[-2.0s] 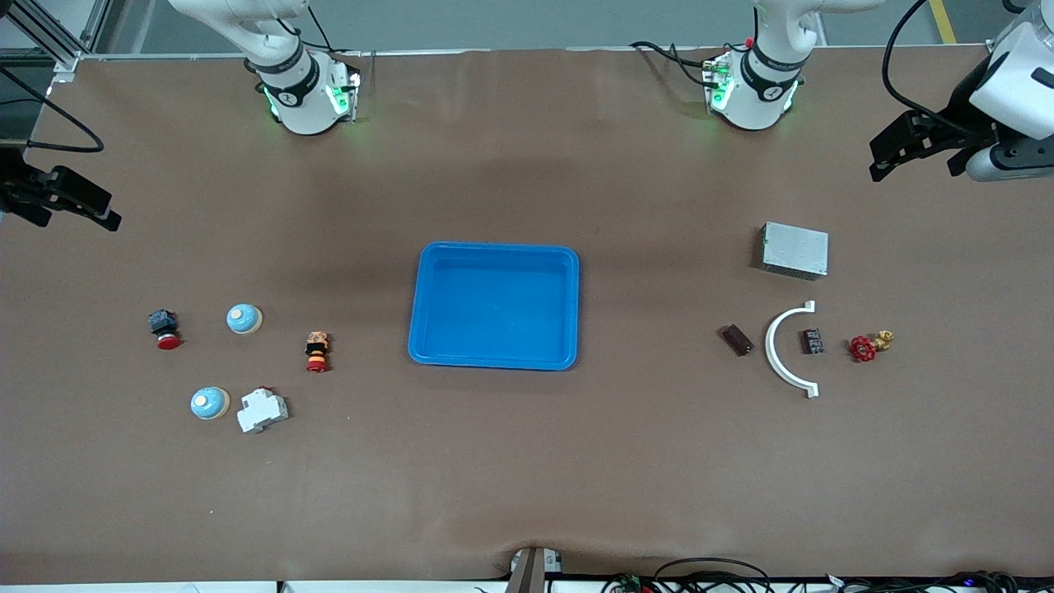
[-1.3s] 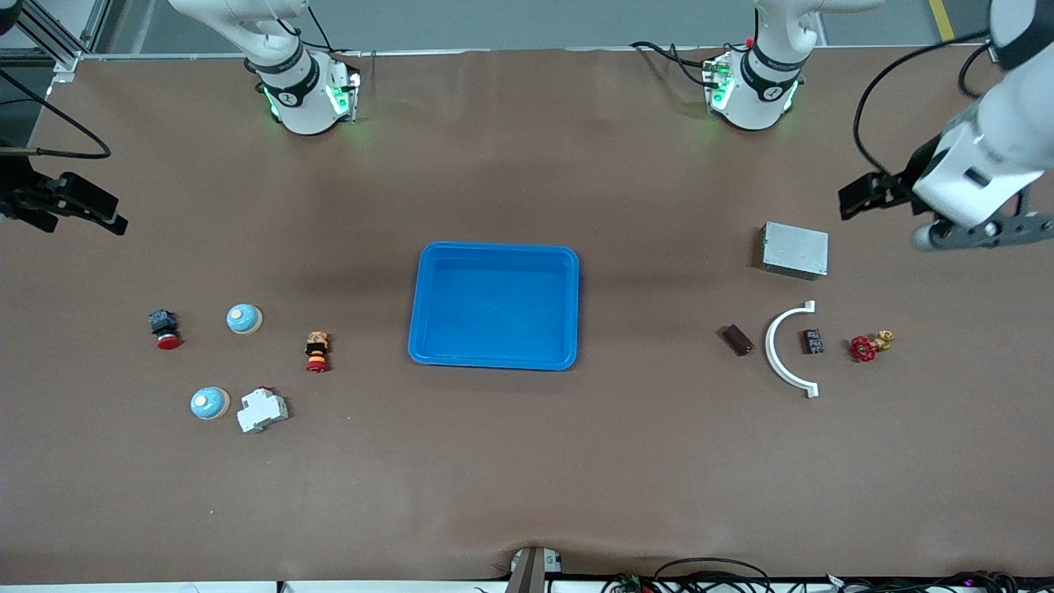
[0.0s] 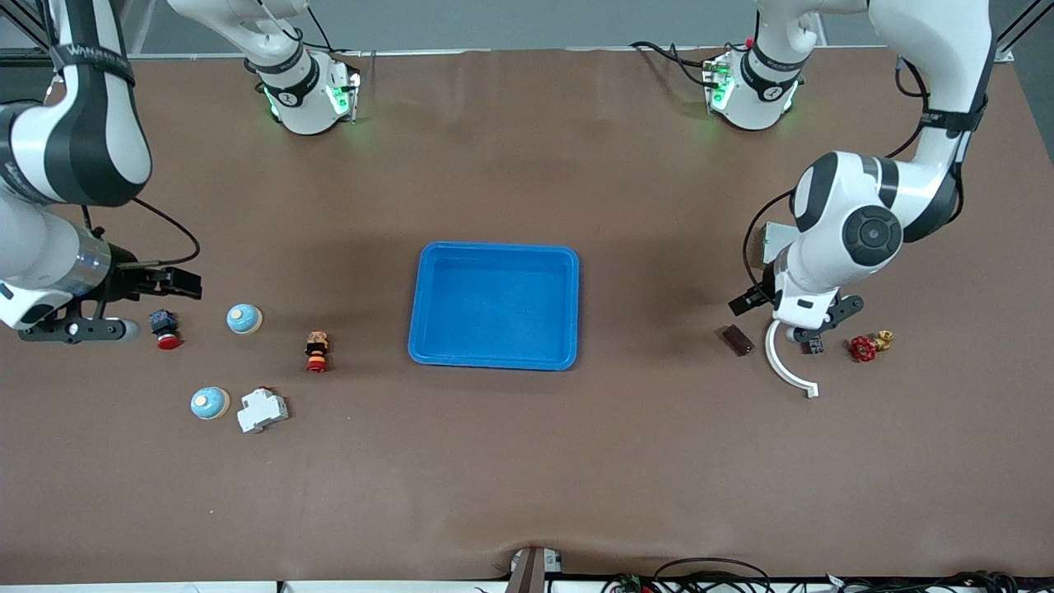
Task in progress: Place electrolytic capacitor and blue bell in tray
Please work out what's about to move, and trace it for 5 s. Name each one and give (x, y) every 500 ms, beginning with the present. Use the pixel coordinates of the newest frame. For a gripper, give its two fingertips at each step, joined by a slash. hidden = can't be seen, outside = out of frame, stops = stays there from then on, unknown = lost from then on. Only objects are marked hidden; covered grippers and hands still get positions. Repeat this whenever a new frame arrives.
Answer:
blue bell: (244, 318) (244, 318) (244, 318) (244, 318) (244, 319) (244, 320) (243, 321) (242, 322) (241, 324) (298, 312) (363, 298)
dark brown cylindrical capacitor: (736, 339) (736, 339) (736, 339) (735, 339) (718, 334) (697, 328) (643, 316) (590, 307) (549, 303) (541, 303) (536, 302)
robot's left gripper: (738, 307)/(775, 285) (728, 327)/(759, 305) (724, 337)/(751, 317) (729, 340)/(742, 330) (732, 346)/(741, 338) (687, 332)/(696, 323) (634, 317)/(643, 307) (578, 312)/(586, 302) (541, 305)/(549, 294) (522, 307)/(530, 297) (516, 301)/(525, 291)
robot's right gripper: (141, 295)/(198, 293) (173, 311)/(223, 310) (193, 323)/(238, 318) (206, 326)/(250, 321) (207, 322)/(250, 318) (215, 320)/(256, 316) (219, 318)/(260, 314) (226, 319)/(260, 315) (229, 321)/(257, 317) (265, 312)/(295, 310) (371, 278)/(401, 284)

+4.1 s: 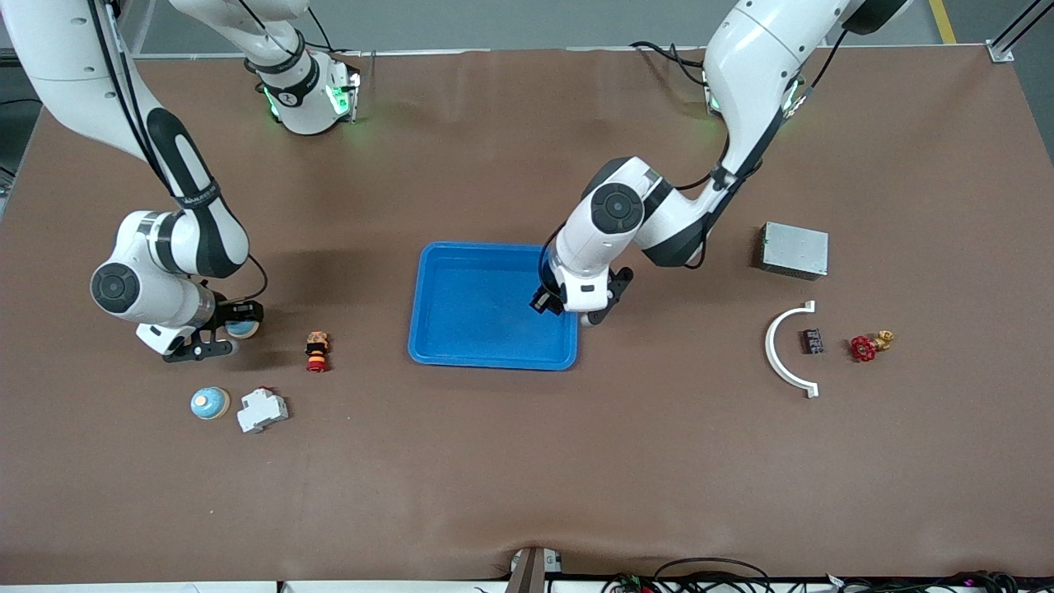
blue bell: (240, 324) (305, 310) (370, 296) (431, 283) (449, 280) (457, 278) stops
robot's left gripper: (538, 305)/(546, 294) (521, 307)/(529, 297) (517, 301)/(525, 291) (518, 303)/(530, 289) (520, 317)/(546, 285) (590, 340)/(615, 304) (687, 348)/(717, 315) (767, 352)/(801, 326) (800, 354)/(837, 334) (801, 356)/(837, 337) (806, 350)/(824, 342)
robot's right gripper: (229, 322)/(257, 317) (274, 307)/(305, 307) (379, 275)/(409, 282) (418, 275)/(446, 283) (436, 272)/(464, 278) (445, 267)/(472, 273) (441, 267)/(476, 275) (442, 251)/(483, 261) (377, 272)/(423, 278) (287, 318)/(334, 309) (213, 365)/(259, 341)

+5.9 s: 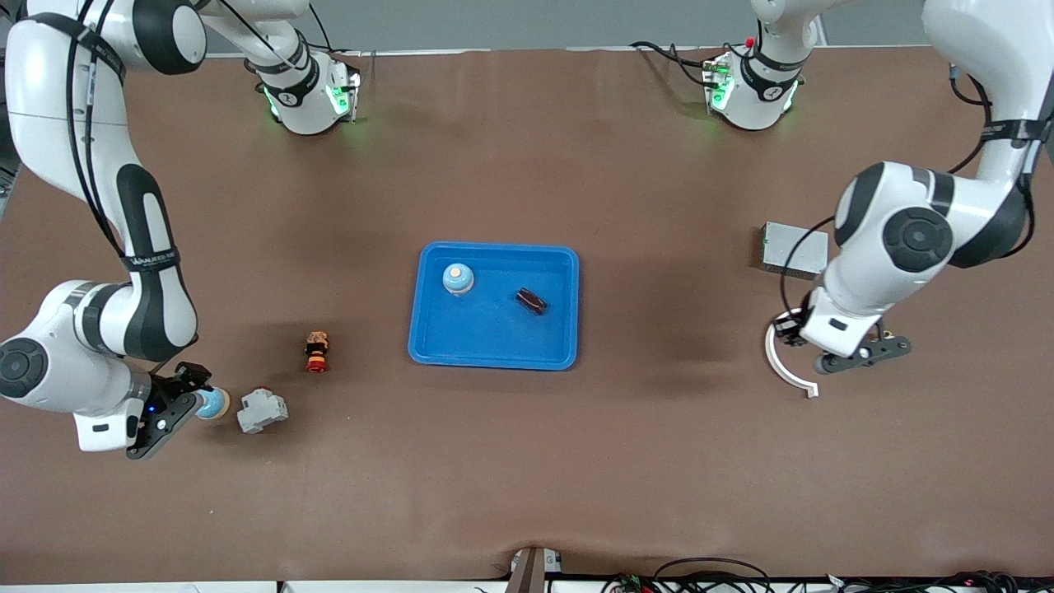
blue bell: (209, 402) (210, 401) (212, 401) (213, 400) (215, 399) (224, 391) (244, 370) (302, 349) (372, 339) (429, 335) (439, 334)
short black capacitor: (789, 329) (700, 318) (612, 307) (541, 301) (537, 316) (533, 329) (530, 337) stops
robot's left gripper: (790, 339)/(808, 335) (693, 326)/(708, 319) (599, 307)/(612, 298) (538, 307)/(547, 295) (536, 321)/(542, 308) (532, 339)/(537, 325) (526, 345)/(535, 324) (523, 359)/(538, 322) (532, 367)/(551, 329) (563, 360)/(594, 326) (638, 347)/(679, 317)
robot's right gripper: (170, 427)/(208, 390) (181, 420)/(214, 384) (193, 417)/(225, 382) (199, 414)/(230, 380) (203, 413)/(226, 386) (211, 402)/(231, 377) (231, 378)/(256, 357) (283, 347)/(315, 335) (354, 336)/(388, 333) (416, 331)/(448, 328) (430, 325)/(461, 322)

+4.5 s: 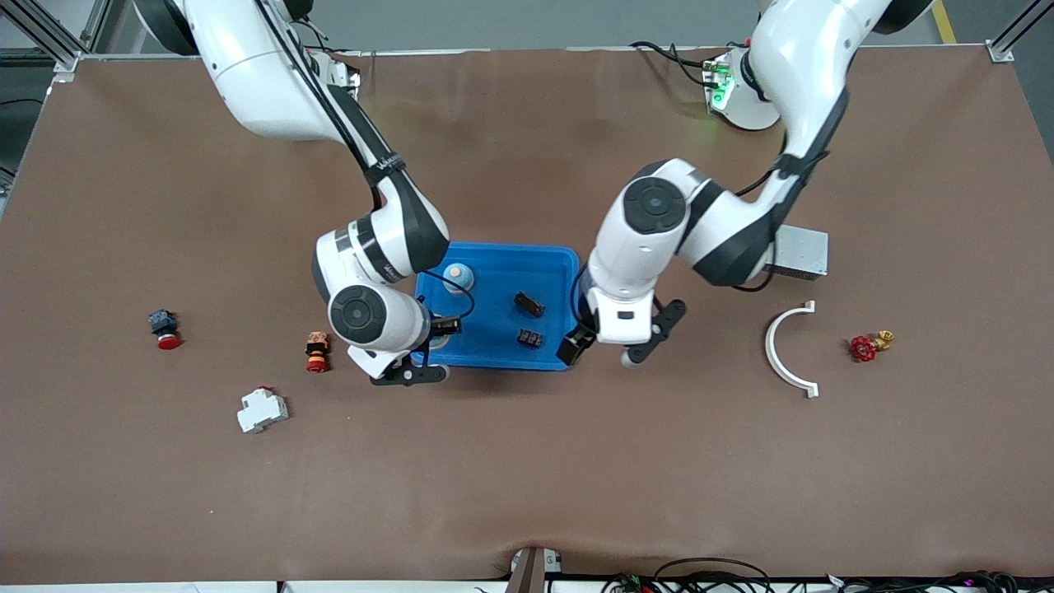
robot's left gripper: (568, 360)/(600, 326) (645, 346)/(688, 316) (746, 320)/(799, 299) (821, 293)/(882, 280) (854, 251)/(922, 241) (860, 222)/(931, 215) (907, 200)/(982, 195) (898, 177)/(972, 175) (894, 171)/(967, 169) (898, 164)/(972, 163) (898, 164)/(972, 162)
robot's right gripper: (418, 330)/(450, 328) (431, 324)/(462, 321) (432, 326)/(463, 323) (432, 329)/(462, 326) (432, 330)/(462, 327) (425, 327)/(467, 323) (394, 295)/(441, 292) (310, 258)/(363, 255) (214, 258)/(268, 257) (116, 278)/(171, 286) (108, 282)/(163, 291)

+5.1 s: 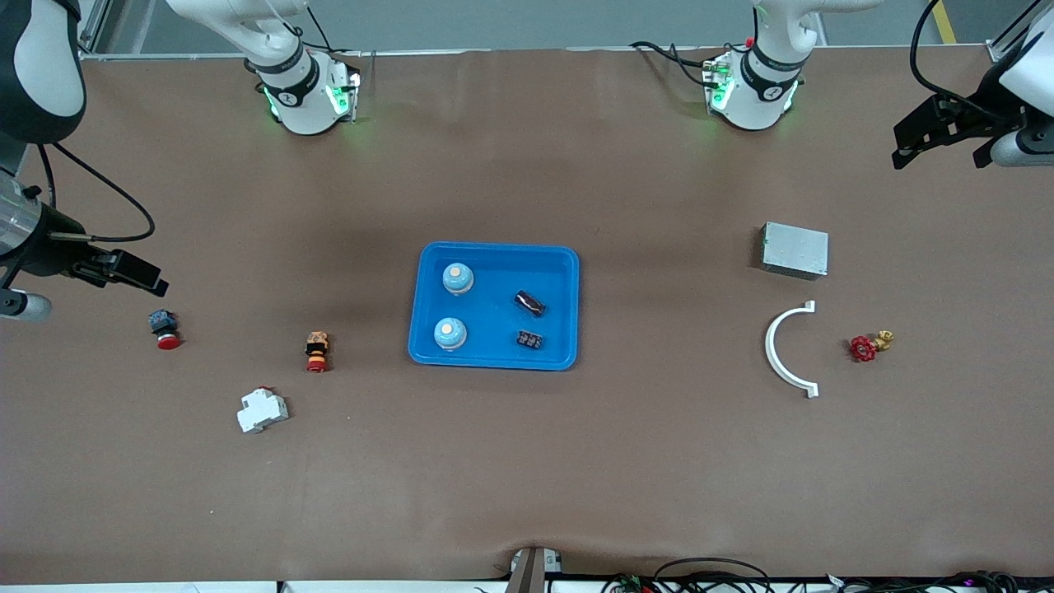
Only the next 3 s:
robot's right gripper: (109, 282)/(164, 291) (113, 283)/(167, 290) (96, 281)/(150, 290) (66, 266)/(123, 275) (40, 237)/(103, 243) (35, 224)/(100, 229) (36, 225)/(100, 230)

